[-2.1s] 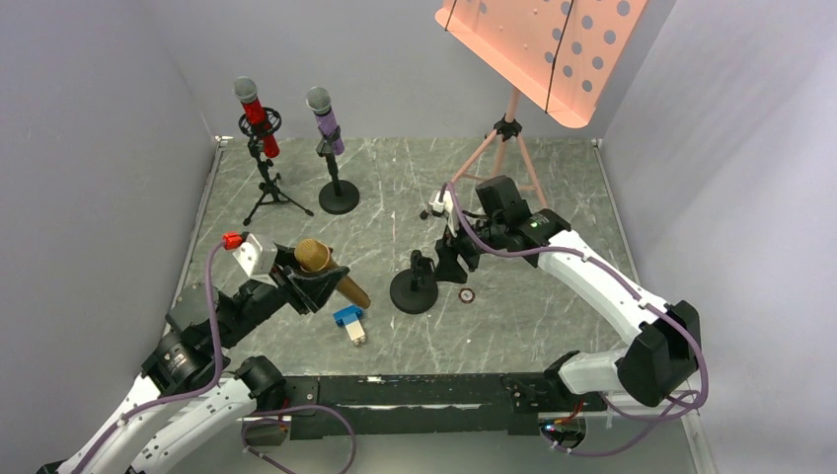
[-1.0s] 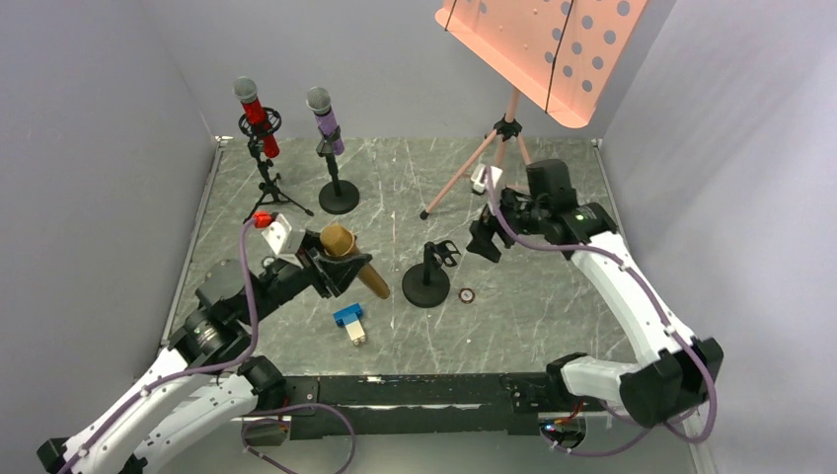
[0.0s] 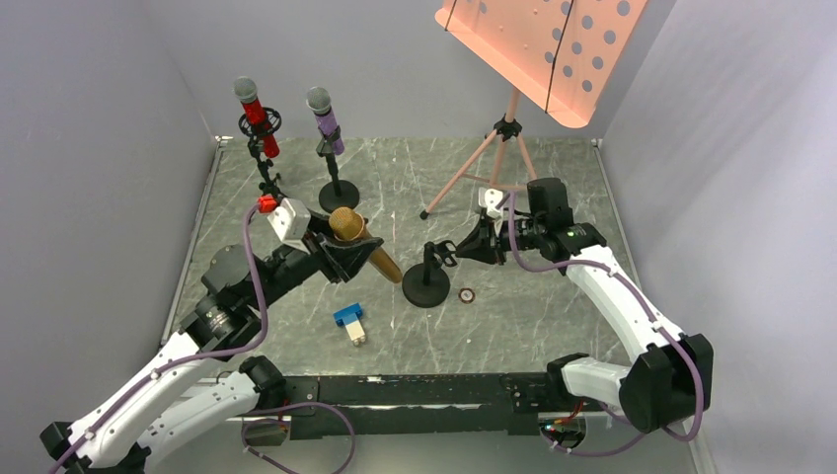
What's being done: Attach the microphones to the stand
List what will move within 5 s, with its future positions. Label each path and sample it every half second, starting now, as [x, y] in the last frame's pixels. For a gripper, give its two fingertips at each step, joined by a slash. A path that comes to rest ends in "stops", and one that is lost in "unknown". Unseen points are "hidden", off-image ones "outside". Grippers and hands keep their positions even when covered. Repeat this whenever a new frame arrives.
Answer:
gold microphone: [364, 244] [379, 237] [383, 231] [392, 225] [406, 216] [414, 213] [418, 212] [420, 210] [424, 214] [428, 220] [432, 226]
robot's left gripper: [369, 221]/[382, 237] [384, 216]/[397, 231] [388, 207]/[401, 223] [395, 201]/[409, 216] [410, 194]/[423, 209] [420, 192]/[432, 207] [426, 188]/[437, 202] [426, 185]/[438, 198] [428, 190]/[439, 202] [434, 198]/[444, 209] [435, 207]/[445, 218]

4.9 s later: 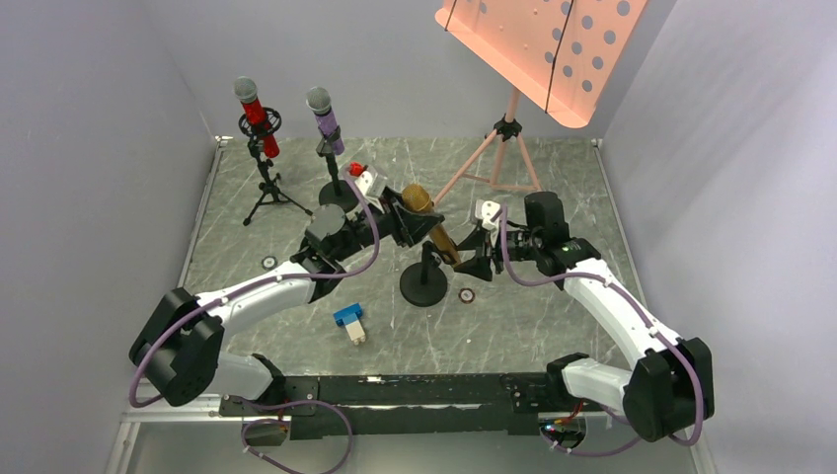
gold microphone: [430, 224] [437, 230] [443, 236] [445, 238] [442, 241] [442, 241] [442, 241] [442, 241] [442, 241] [433, 242] [408, 194]
black round-base microphone stand: [424, 279] [424, 279] [424, 279] [424, 279] [424, 279] [424, 279] [424, 279] [424, 279] [424, 279] [417, 281] [395, 237]
robot's left gripper: [434, 206]/[444, 217] [439, 215]/[448, 225] [442, 223]/[450, 235] [444, 229]/[450, 239] [422, 212]/[442, 235] [380, 238]/[404, 270] [408, 243]/[422, 275] [428, 253]/[432, 275] [429, 258]/[432, 272] [428, 264]/[429, 268] [397, 234]/[399, 237]
robot's right gripper: [453, 269]/[456, 249] [466, 267]/[469, 244] [470, 267]/[473, 243] [471, 267]/[475, 242] [473, 266]/[477, 241] [474, 276]/[480, 239] stops

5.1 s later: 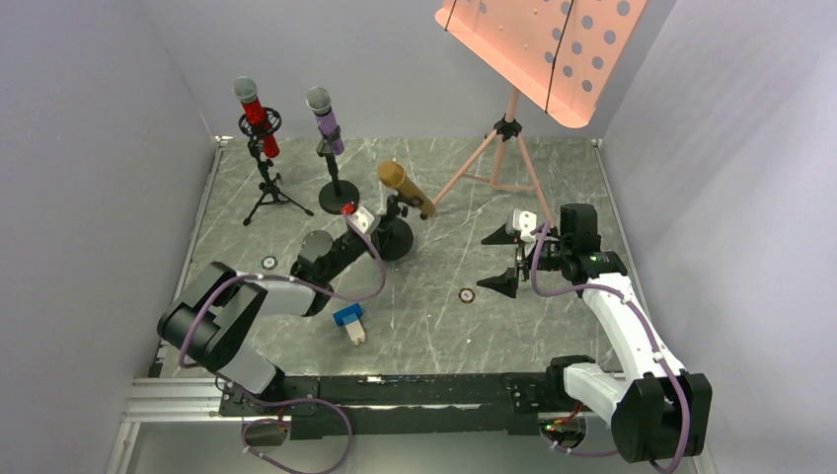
gold microphone: [405, 187] [395, 135] stops
black round-base microphone stand: [392, 232] [385, 186] [389, 189] stops
robot's left gripper: [394, 216]/[397, 219] [386, 171]/[390, 173] [391, 175]/[394, 176] [392, 170]/[396, 171] [391, 172]/[397, 174] [388, 164]/[401, 169] [373, 167]/[400, 177] [362, 196]/[390, 209] [274, 197]/[313, 206] [248, 244]/[291, 246] [248, 245]/[291, 248]
robot's right gripper: [477, 281]/[482, 242] [478, 282]/[482, 243] [478, 283]/[482, 244] [479, 284]/[483, 245] [479, 283]/[484, 244] [480, 283]/[484, 244] [481, 283]/[485, 243] [481, 284]/[486, 244] [509, 259]/[526, 225] [576, 218]/[618, 226] [564, 228]/[603, 235]

